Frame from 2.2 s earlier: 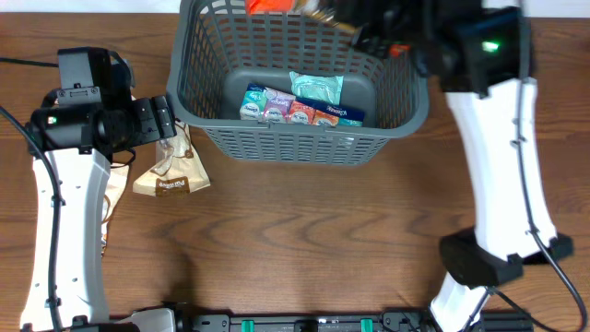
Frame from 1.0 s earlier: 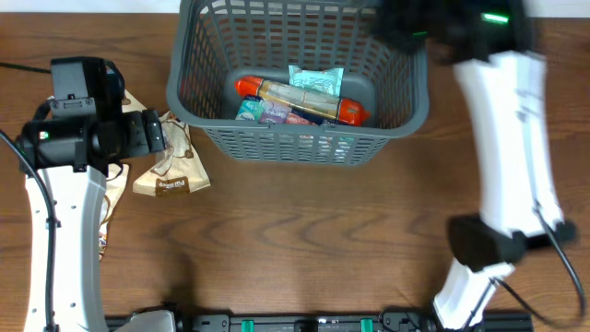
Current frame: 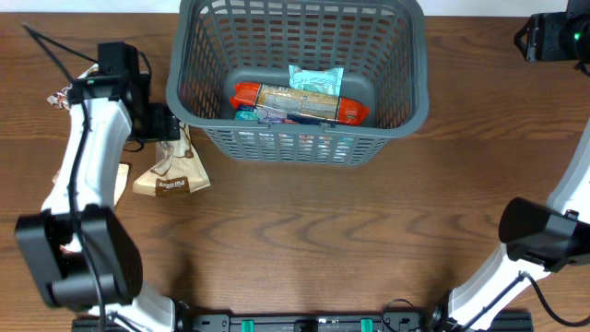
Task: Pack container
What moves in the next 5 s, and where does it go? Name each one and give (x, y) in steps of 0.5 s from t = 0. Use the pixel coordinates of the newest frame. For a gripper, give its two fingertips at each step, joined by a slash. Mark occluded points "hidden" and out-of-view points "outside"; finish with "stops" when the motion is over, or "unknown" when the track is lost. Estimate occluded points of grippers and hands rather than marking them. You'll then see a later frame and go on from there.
grey plastic basket: (298, 78) (298, 78) (298, 78) (298, 78) (298, 78) (304, 76) (310, 75) stops
beige and brown pouch: (171, 158) (172, 158) (172, 158) (156, 133) (134, 119) (160, 80) (195, 55) (185, 57) (155, 63) (189, 57) (245, 55)
robot's left gripper: (127, 132)/(173, 129) (153, 152)/(193, 149) (175, 157)/(185, 156) (157, 129)/(164, 128) (118, 115)/(120, 114) (150, 70)/(152, 70) (184, 22)/(185, 22) (175, 31)/(176, 32) (127, 36)/(128, 36) (179, 24)/(180, 25) (258, 16)/(259, 17)
robot's right gripper: (521, 38)/(561, 37) (519, 39)/(558, 38) (518, 40)/(557, 39) (516, 42)/(555, 41) (516, 45)/(554, 44) stops

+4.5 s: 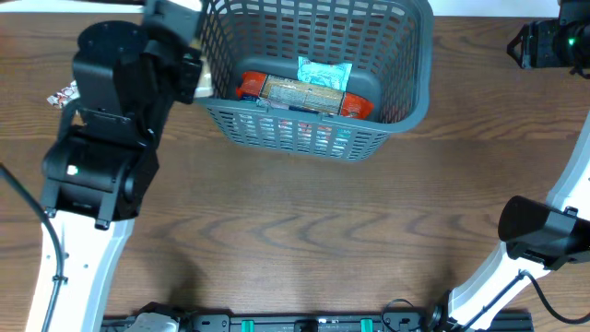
long pasta pack with orange ends: (305, 96) (305, 96) (304, 99) (302, 101) (302, 101) (302, 101) (302, 101) (302, 101) (301, 103) (300, 106) (298, 108)
beige and brown pouch: (189, 57) (245, 55) (280, 68) (274, 81) (269, 79) (269, 79) (269, 79) (269, 79) (268, 81) (266, 85) (264, 88)
robot's left gripper: (179, 24)/(180, 25) (258, 16)/(259, 17) (276, 58)/(278, 62) (268, 58)/(278, 74) (231, 14)/(253, 38) (171, 27)/(200, 47) (178, 57)/(204, 77) (178, 76)/(203, 96) (179, 84)/(204, 104) (180, 88)/(204, 108) (178, 90)/(203, 110)

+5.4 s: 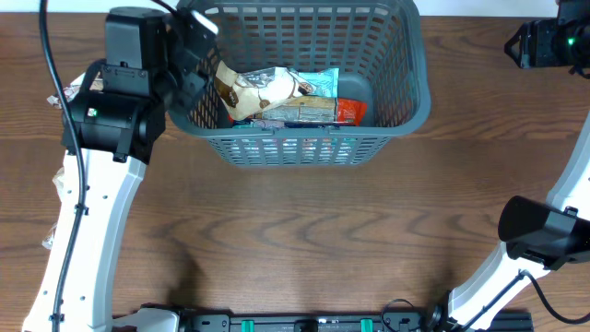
robot's left gripper: (158, 42)/(194, 66) (22, 64)/(80, 54) (30, 99)/(75, 68) (62, 122)/(92, 88) (87, 142)/(118, 111) (51, 87)/(86, 57) outside/(37, 27) (45, 110)/(88, 92) (72, 124)/(110, 105) (81, 129)/(116, 110) (102, 117)/(103, 116)
robot's right gripper: (512, 47)/(549, 45) (512, 47)/(549, 45) (511, 47)/(549, 45) (510, 48)/(548, 46) (509, 45)/(546, 43) (506, 48)/(542, 46) (504, 52)/(540, 49) (499, 55)/(535, 53) (498, 61)/(532, 59) (497, 64)/(531, 63) (496, 66)/(530, 65)

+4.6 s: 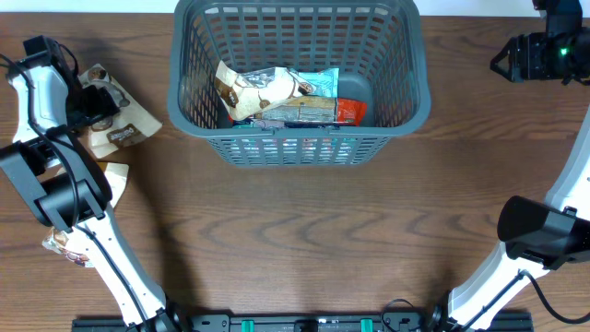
beige and brown pouch: (109, 111) (110, 110) (105, 98) (86, 68) (119, 35) (189, 45) (247, 84) (258, 92) stops
robot's left gripper: (85, 127)/(112, 112) (103, 116)/(104, 115) (106, 113)/(107, 113) (58, 64)/(59, 63) outside outside outside (55, 27)/(108, 24) (28, 126)/(81, 115) (75, 180)/(128, 172) (67, 229)/(128, 220)
robot's right gripper: (496, 65)/(530, 63) (496, 66)/(530, 65) (496, 66)/(530, 65) (497, 65)/(530, 64) (497, 64)/(530, 63) (497, 64)/(530, 63) (497, 64)/(530, 63) (493, 64)/(534, 63) (498, 49)/(541, 46) (504, 29)/(552, 24) (505, 27)/(553, 22)

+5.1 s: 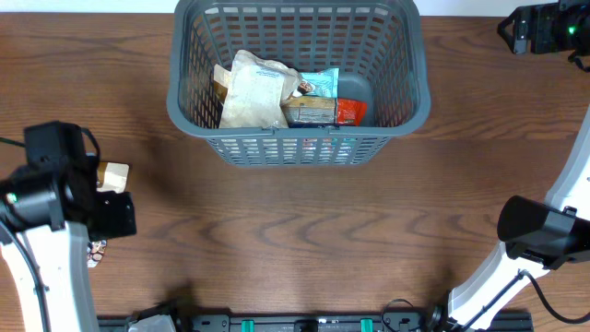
beige and brown pouch: (86, 212) (86, 212) (86, 212) (86, 212) (86, 212) (91, 211) (97, 209) (102, 209) (103, 201) (93, 119) (125, 42)
robot's left gripper: (59, 225)/(120, 216) (46, 200)/(100, 194) (26, 195)/(79, 186) (35, 200)/(80, 188) (40, 203)/(84, 187) (73, 187)/(115, 182) (81, 205)/(122, 201) (100, 204)/(103, 204) (100, 195)/(103, 195) (88, 115)/(91, 114) outside
robot's right gripper: (505, 27)/(553, 22) (504, 30)/(552, 25) (502, 34)/(549, 30) (502, 35)/(548, 31) (502, 36)/(548, 31) (502, 36)/(548, 31) (502, 36)/(548, 31) (502, 36)/(548, 31) (502, 37)/(548, 33) (501, 39)/(546, 35) (501, 42)/(545, 38)

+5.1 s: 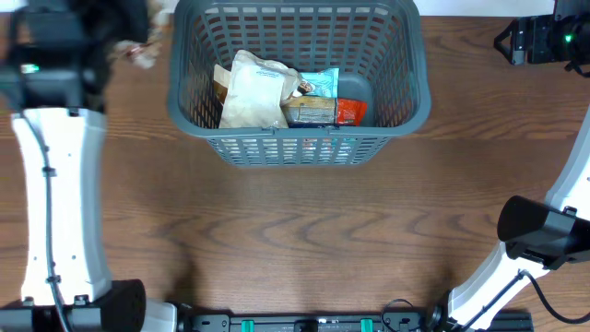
beige and brown pouch: (134, 28) (234, 41) (334, 53) (343, 71) (330, 78) (332, 97) stops
robot's left gripper: outside outside (326, 44)/(328, 47) (336, 73)/(338, 76) (320, 75)/(322, 78) (313, 69)/(332, 97) (270, 8)/(302, 48) (73, 5)/(136, 20) (39, 57)/(101, 53) (86, 94)/(144, 94) (109, 127)/(164, 127)
robot's right gripper: (501, 41)/(545, 38) (502, 41)/(544, 37) (502, 41)/(544, 37) (501, 43)/(543, 40) (501, 43)/(543, 40) (501, 43)/(543, 40) (496, 42)/(549, 38) (513, 6)/(572, 1) (520, 9)/(580, 11) (507, 52)/(564, 62) (513, 66)/(576, 77)

